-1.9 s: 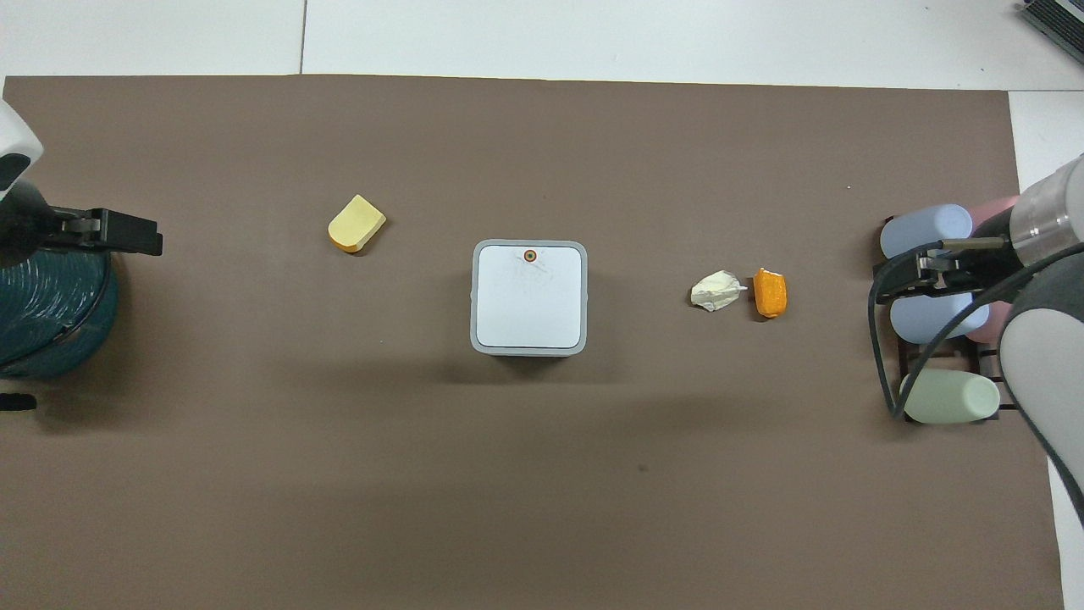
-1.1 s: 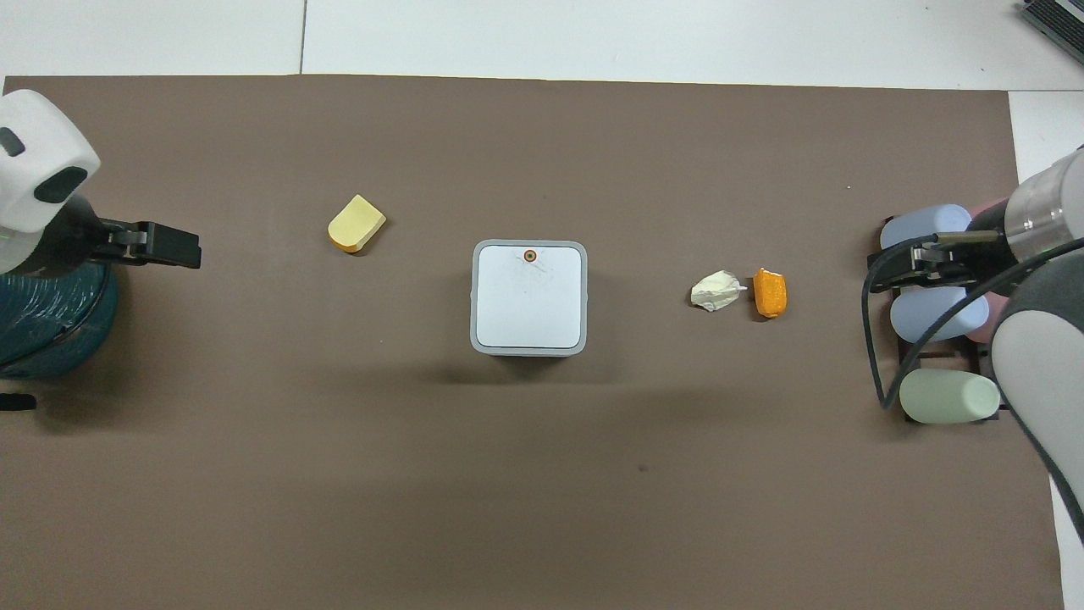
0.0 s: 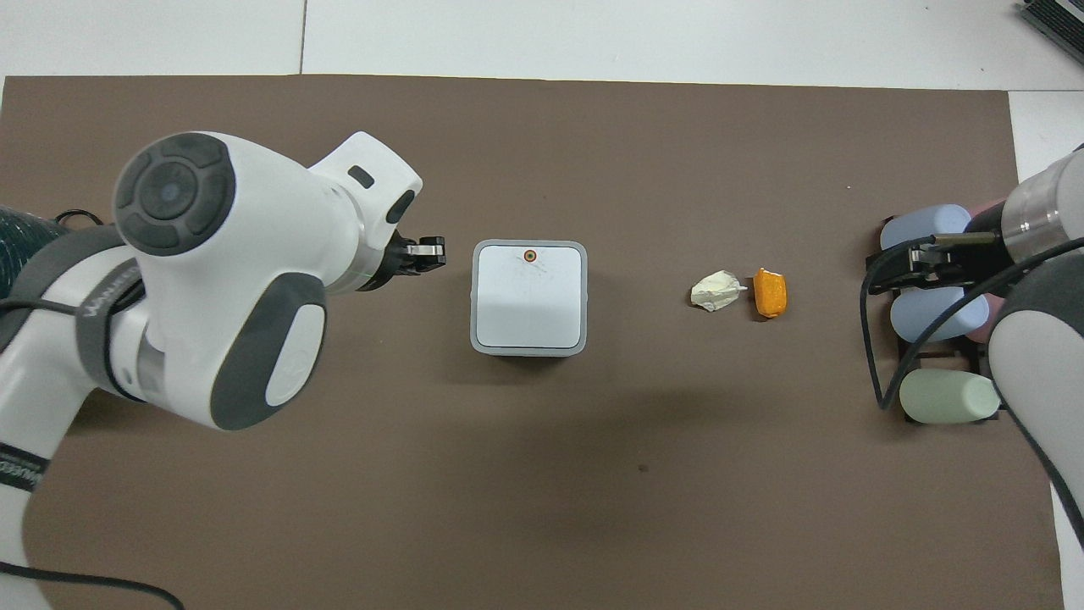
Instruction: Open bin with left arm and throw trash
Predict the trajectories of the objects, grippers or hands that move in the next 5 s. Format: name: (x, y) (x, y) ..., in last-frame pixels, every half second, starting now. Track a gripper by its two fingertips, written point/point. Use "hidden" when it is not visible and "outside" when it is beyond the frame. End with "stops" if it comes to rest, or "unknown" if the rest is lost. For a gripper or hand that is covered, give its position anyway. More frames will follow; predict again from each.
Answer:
white bin lid: (528, 297) (528, 297) (528, 297) (528, 298) (528, 334) stops
orange food scrap: (769, 293) (769, 293) (769, 293) (769, 293) (769, 293) (769, 293) (769, 293) (775, 293) (791, 275) (784, 233) (689, 228)
robot's left gripper: (415, 263)/(414, 263) (484, 258)/(484, 258) (531, 278)/(530, 278) (526, 289)/(525, 289) (430, 264)/(429, 264) (369, 222)/(367, 222) (372, 214)/(326, 210) (383, 224)/(333, 206) (385, 227)/(338, 206) (378, 233)/(352, 221) (363, 225)/(360, 224)
robot's right gripper: (963, 286)/(874, 284) (963, 286)/(874, 284) (963, 286)/(874, 284) (964, 286)/(874, 284) (958, 264)/(870, 262) (872, 250)/(802, 248) (826, 267)/(767, 265) (798, 290)/(759, 289) (796, 277)/(771, 275) (802, 225)/(774, 220) (694, 232)/(667, 220)

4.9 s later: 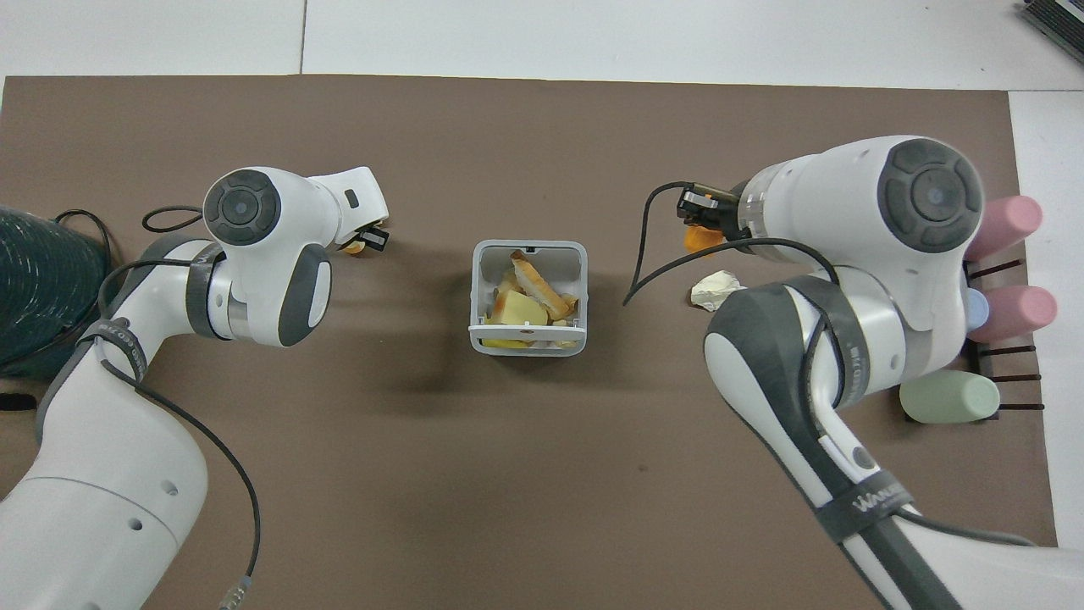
yellow food scrap: (357, 229) (361, 208) (360, 197) (359, 185) (379, 181) (473, 211) (517, 292) (539, 305) stops
orange food scrap: (703, 225) (603, 247) (567, 267) (539, 300) (561, 297) (562, 295) (562, 280) (562, 278) (556, 276) stops
robot's left gripper: (363, 225)/(360, 224) (366, 202)/(362, 201) (360, 187)/(356, 187) (364, 175)/(360, 175) (391, 171)/(387, 172) (507, 218)/(503, 219) (524, 287)/(520, 288) (542, 283)/(488, 300) (528, 281)/(461, 302) (405, 240)/(334, 260) (210, 218)/(128, 232)
robot's right gripper: (714, 229)/(686, 218) (618, 246)/(593, 231) (573, 257)/(549, 243) (567, 280)/(526, 258) (627, 257)/(568, 220) (821, 248)/(746, 227) (886, 295)/(806, 285) (949, 278)/(863, 267) (952, 277)/(866, 266) (915, 269)/(835, 260) (838, 241)/(769, 236)

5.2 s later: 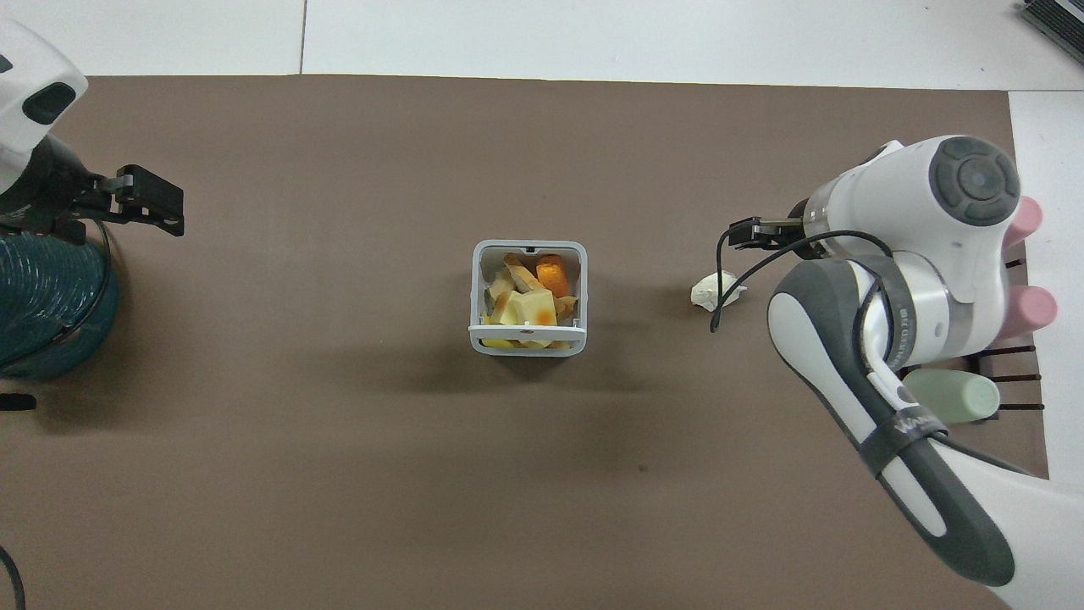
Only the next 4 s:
crumpled white paper: (716, 291) (716, 291) (719, 293) (702, 245) (595, 251) (541, 272) (517, 275) (503, 272) (500, 271)
robot's right gripper: (803, 246)/(740, 243) (756, 277)/(699, 277) (719, 291)/(695, 292) (707, 234)/(698, 232) (594, 228)/(586, 223) (546, 265)/(537, 261) (570, 263)/(518, 236) (641, 231)/(580, 194) (822, 225)/(746, 201)

